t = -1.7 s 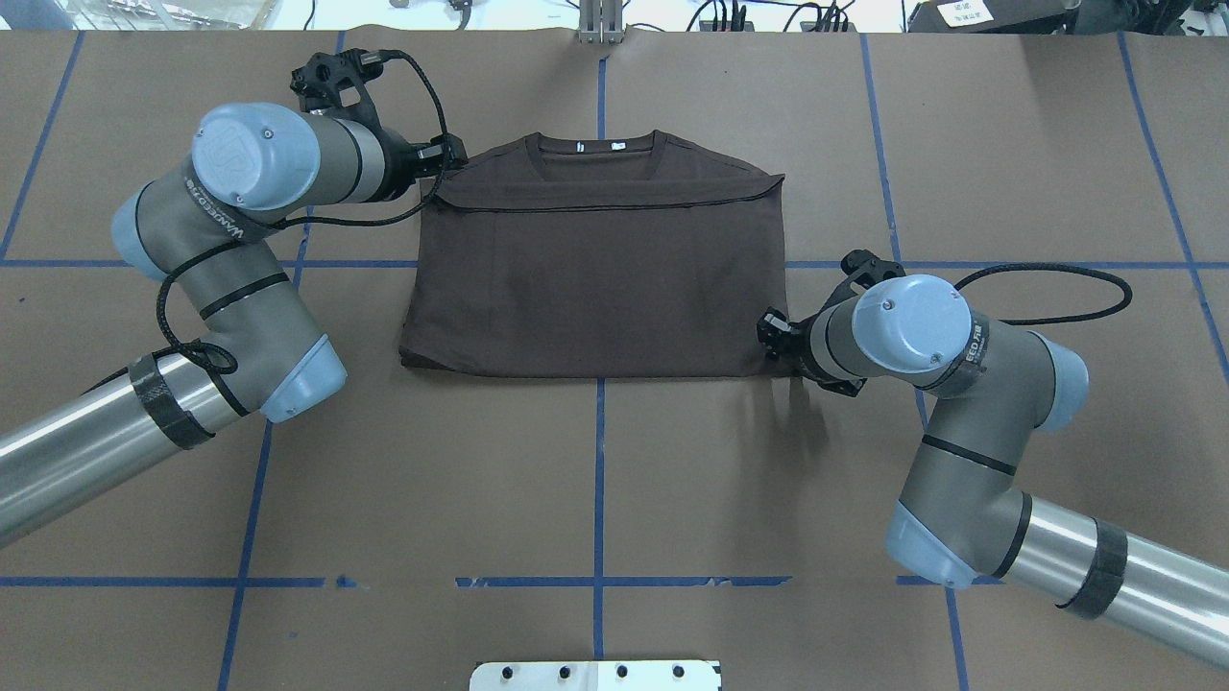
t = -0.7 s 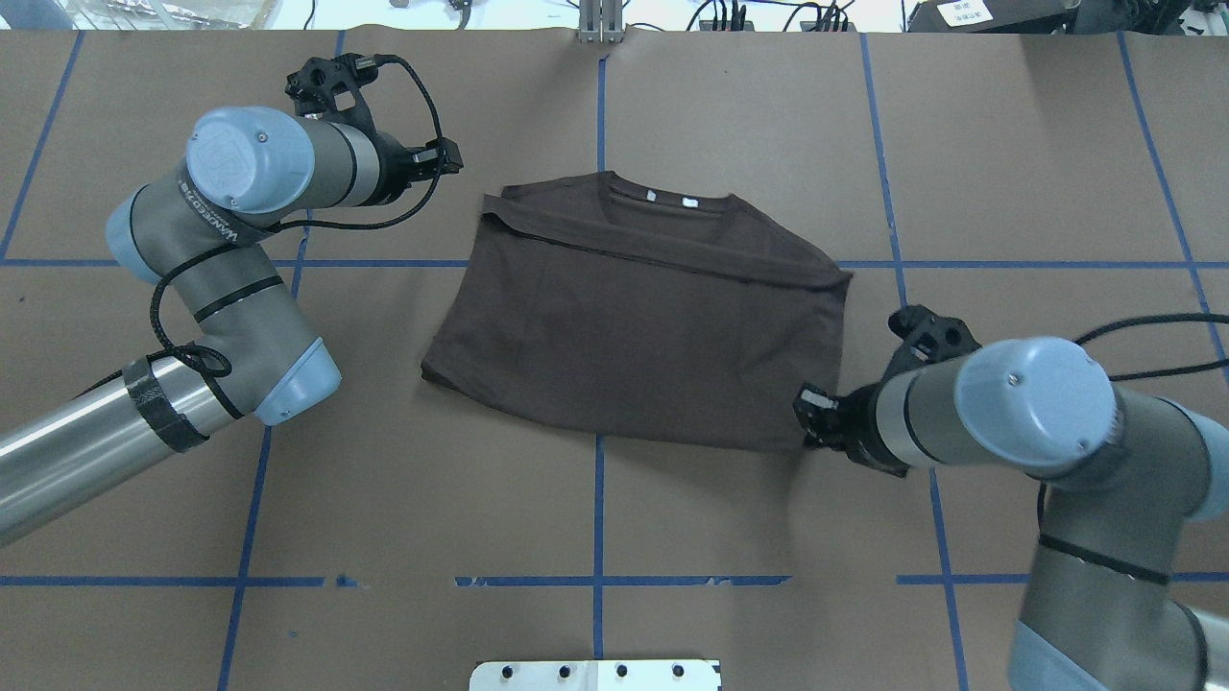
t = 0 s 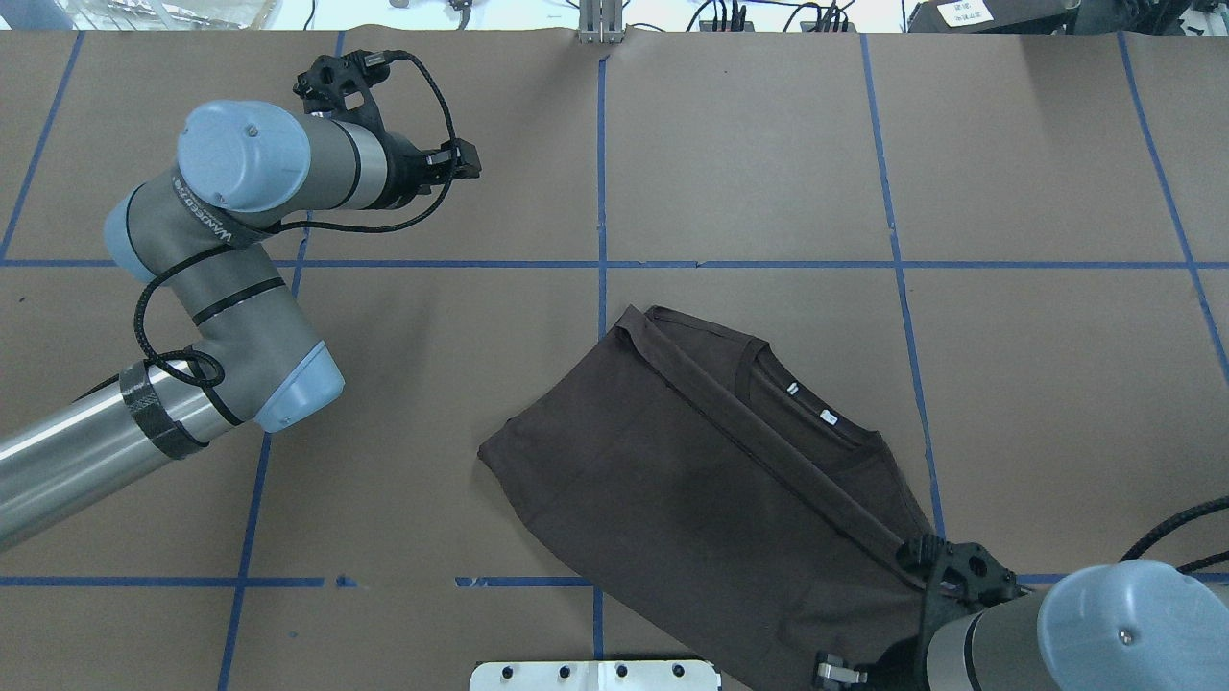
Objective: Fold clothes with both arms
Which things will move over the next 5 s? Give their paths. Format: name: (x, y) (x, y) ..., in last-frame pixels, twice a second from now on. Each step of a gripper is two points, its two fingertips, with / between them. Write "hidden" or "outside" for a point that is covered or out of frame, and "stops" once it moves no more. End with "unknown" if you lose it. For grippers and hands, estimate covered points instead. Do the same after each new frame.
dark brown T-shirt: (710, 503) (716, 516) (722, 528) (722, 528) (722, 528) (722, 528) (718, 524) (701, 506) (683, 489) (622, 399) (585, 342)
robot's left gripper: (433, 186)/(477, 172) (465, 222)/(509, 203) (467, 297)/(512, 273) (483, 435)/(529, 414) (472, 460)/(517, 440) (477, 472)/(510, 458) (485, 494)/(514, 481) (490, 509)/(507, 502) (483, 429)/(484, 429) (466, 223)/(467, 223) (488, 130)/(501, 126)
robot's right gripper: outside outside (784, 505)/(857, 557) (770, 385)/(837, 442) (777, 375)/(842, 429) (776, 374)/(841, 428) (774, 373)/(840, 427) (769, 370)/(835, 425) (764, 361)/(829, 416) (760, 327)/(822, 383) (745, 300)/(805, 357)

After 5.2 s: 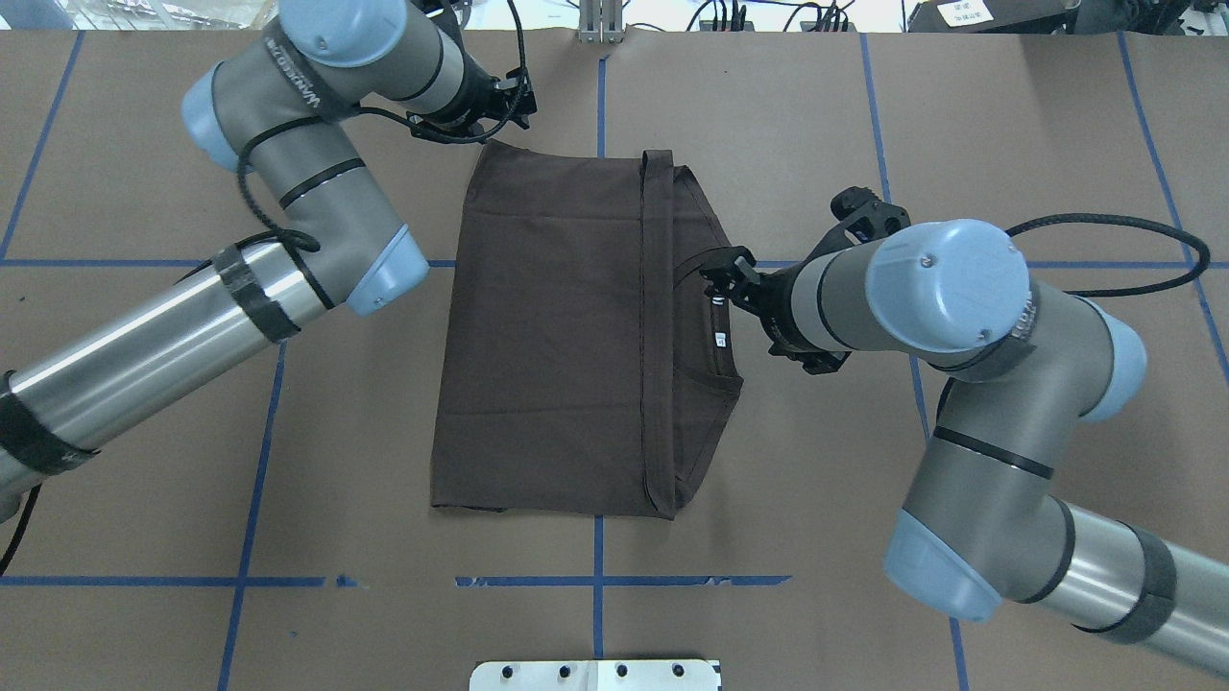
dark brown T-shirt: (578, 332) (578, 332) (578, 332) (578, 332) (578, 332) (578, 332) (591, 332) (613, 340) stops
robot's left gripper: (485, 139)/(520, 127) (439, 179)/(497, 155) (421, 182)/(481, 155) (421, 189)/(480, 159) stops
robot's right gripper: (713, 293)/(773, 345) (662, 348)/(733, 371) (636, 413)/(710, 416) (636, 425)/(707, 423) (631, 426)/(702, 423) (642, 429)/(712, 426) (658, 426)/(728, 422) (717, 422)/(789, 415) (794, 412)/(868, 400) (798, 411)/(874, 396) (707, 433)/(779, 419)

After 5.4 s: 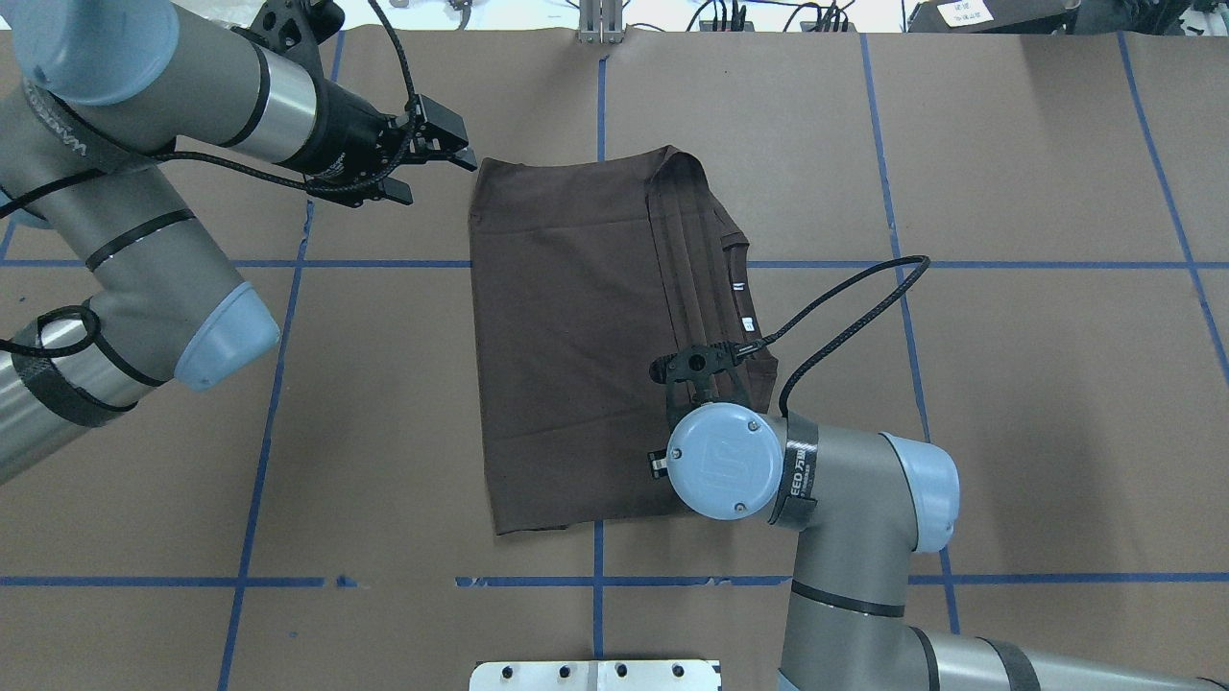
dark brown T-shirt: (613, 340) (613, 340) (613, 340) (620, 343) (627, 347) stops
robot's left gripper: (413, 194)/(472, 163) (406, 199)/(464, 168) (405, 201)/(463, 169) (405, 201)/(464, 169) (405, 201)/(464, 169) (405, 201)/(463, 169) (403, 199)/(462, 166) (397, 201)/(455, 168) stops
robot's right gripper: (693, 455)/(740, 444) (697, 479)/(732, 469) (721, 470)/(722, 470) (759, 462)/(759, 462) (788, 469)/(789, 469) (777, 478)/(800, 474) (743, 468)/(802, 470) (722, 440)/(777, 468) (717, 433)/(764, 471) (733, 436)/(780, 474) (735, 429)/(782, 468)

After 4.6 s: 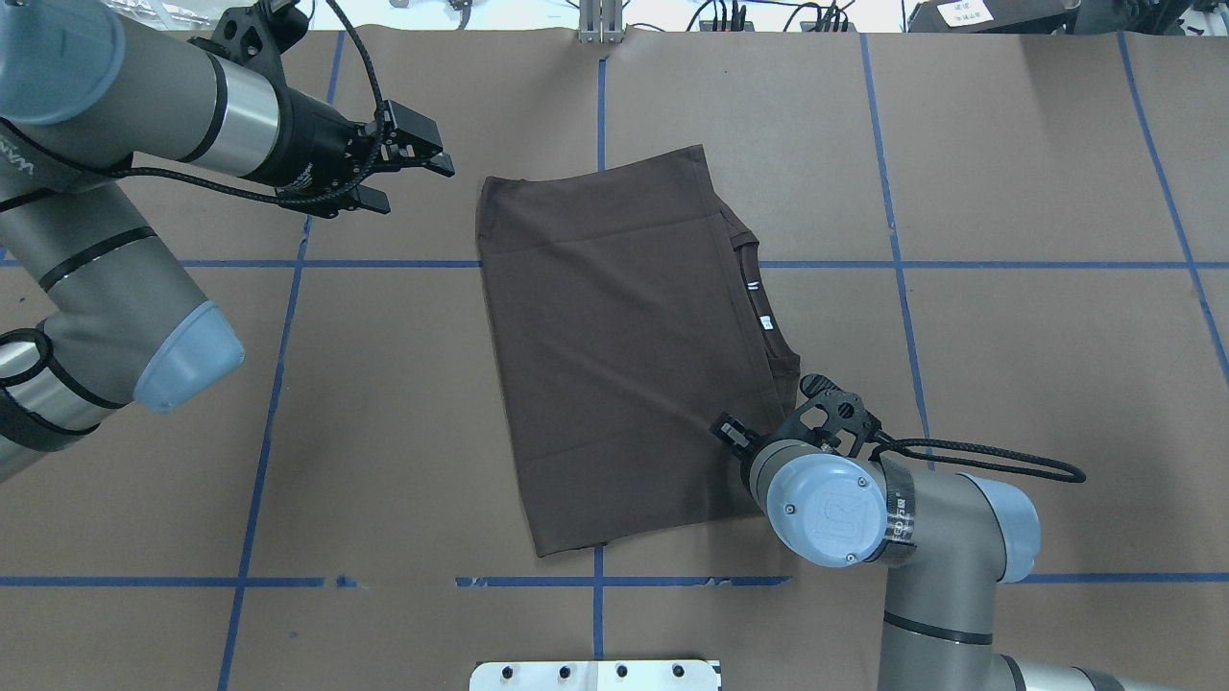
dark brown T-shirt: (636, 349) (636, 349) (636, 349) (636, 349) (634, 351) (632, 359) (635, 372) stops
robot's left gripper: (391, 202)/(450, 168) (389, 203)/(447, 169) (386, 206)/(444, 172) (385, 206)/(444, 172) (385, 206)/(443, 172) (377, 210)/(436, 177) (372, 294)/(425, 248) (450, 441)/(495, 389) (473, 517)/(519, 468) (488, 564)/(528, 526) (502, 560)/(520, 544)
robot's right gripper: (734, 436)/(781, 474) (736, 429)/(783, 467) (750, 432)/(797, 470) (761, 441)/(787, 461) (765, 449)/(769, 452) (756, 464)/(759, 466) (754, 484)/(758, 486) stops

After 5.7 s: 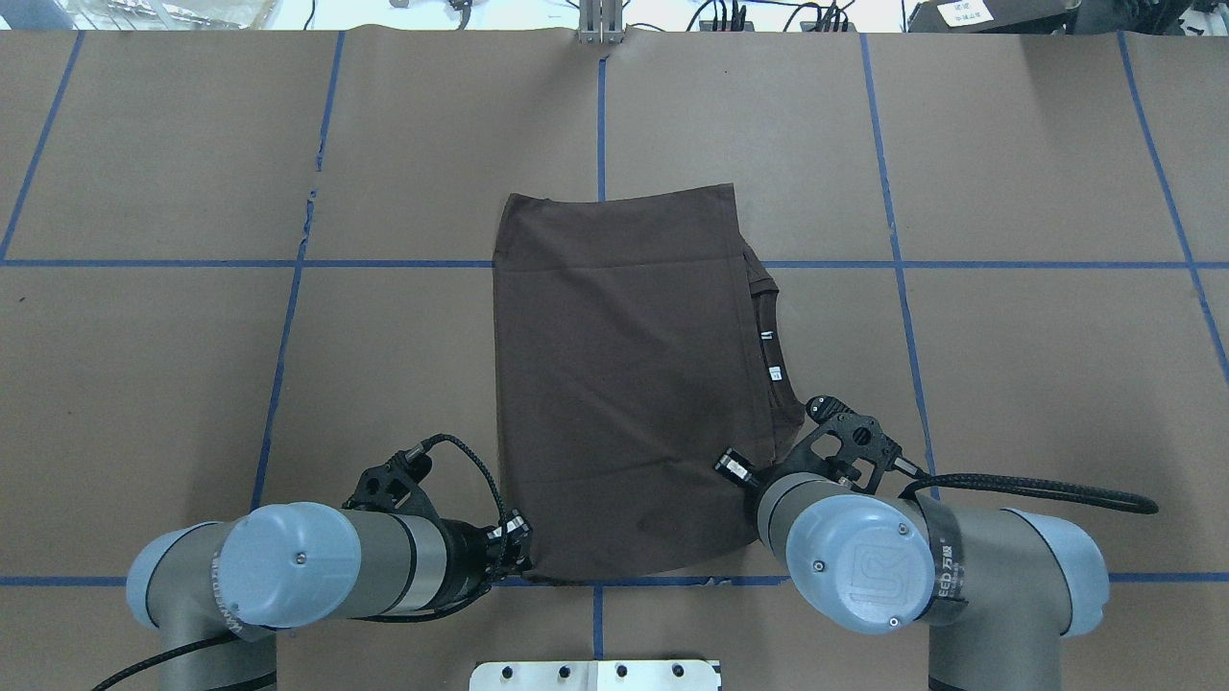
dark brown T-shirt: (638, 384) (635, 362) (635, 343) (637, 327) (633, 307) (629, 287) (628, 282) (628, 282) (630, 281) (643, 270) (683, 233)
robot's left gripper: (526, 561)/(526, 561) (528, 518)/(529, 518) (497, 310)/(497, 309) (495, 244)/(496, 244) (465, 158)/(480, 149) (432, 156)/(477, 130) (465, 177)/(488, 165) (519, 205)/(520, 204) (526, 206)/(527, 206) (508, 167)/(509, 167) (452, 70)/(453, 70)
robot's right gripper: (754, 483)/(758, 485) (782, 475)/(786, 478) (734, 330)/(737, 333) (712, 244)/(715, 247) (691, 155)/(712, 175) (695, 80)/(746, 125) (673, 129)/(723, 171) (642, 166)/(695, 205) (631, 210)/(683, 243) (655, 206)/(702, 233) (719, 149)/(765, 175)

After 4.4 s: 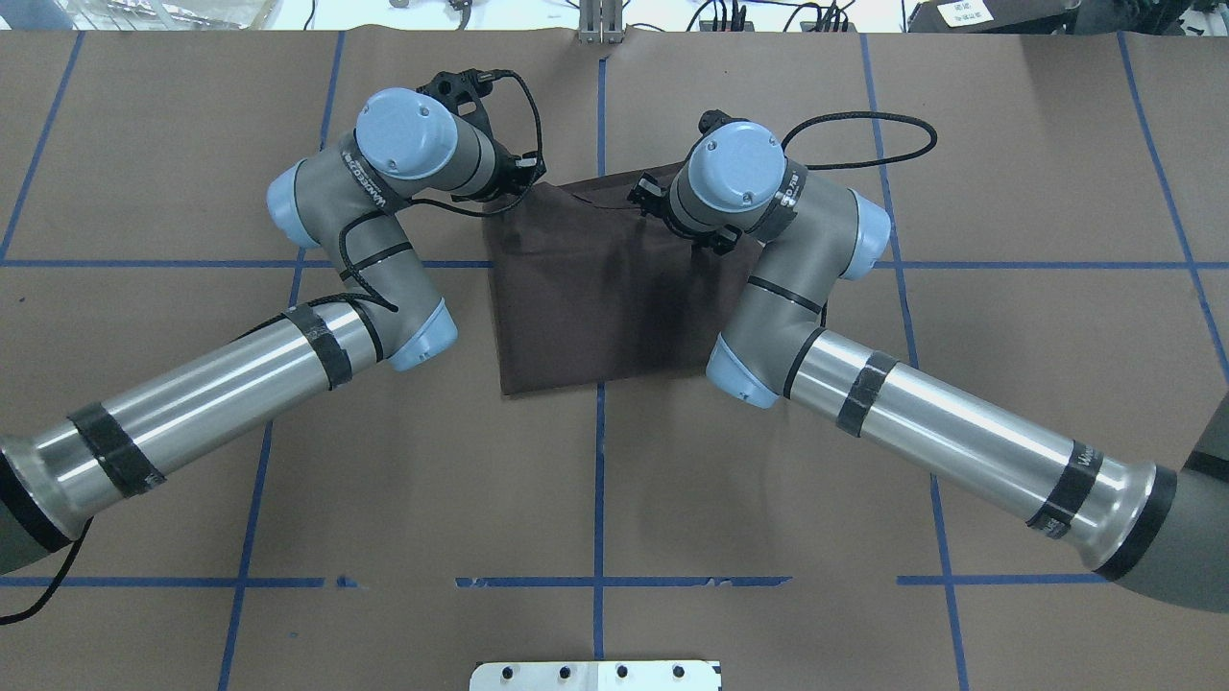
dark brown T-shirt: (636, 278) (677, 236) (698, 223) stops
robot's left gripper: (517, 183)/(518, 182) (461, 84)/(462, 83) (380, 32)/(382, 31) (195, 42)/(221, 41) outside/(44, 38) outside outside outside outside/(6, 97) outside/(12, 106) outside/(12, 107)
robot's right gripper: (649, 212)/(696, 240) (707, 161)/(752, 187) (804, 103)/(857, 126) (981, 88)/(1044, 108) (1142, 85)/(1211, 91) (1169, 102)/outside (1140, 114)/(1213, 114) (1140, 130)/(1213, 128) (1139, 133)/(1212, 130) (1127, 144)/(1198, 144) (1117, 134)/(1189, 138)

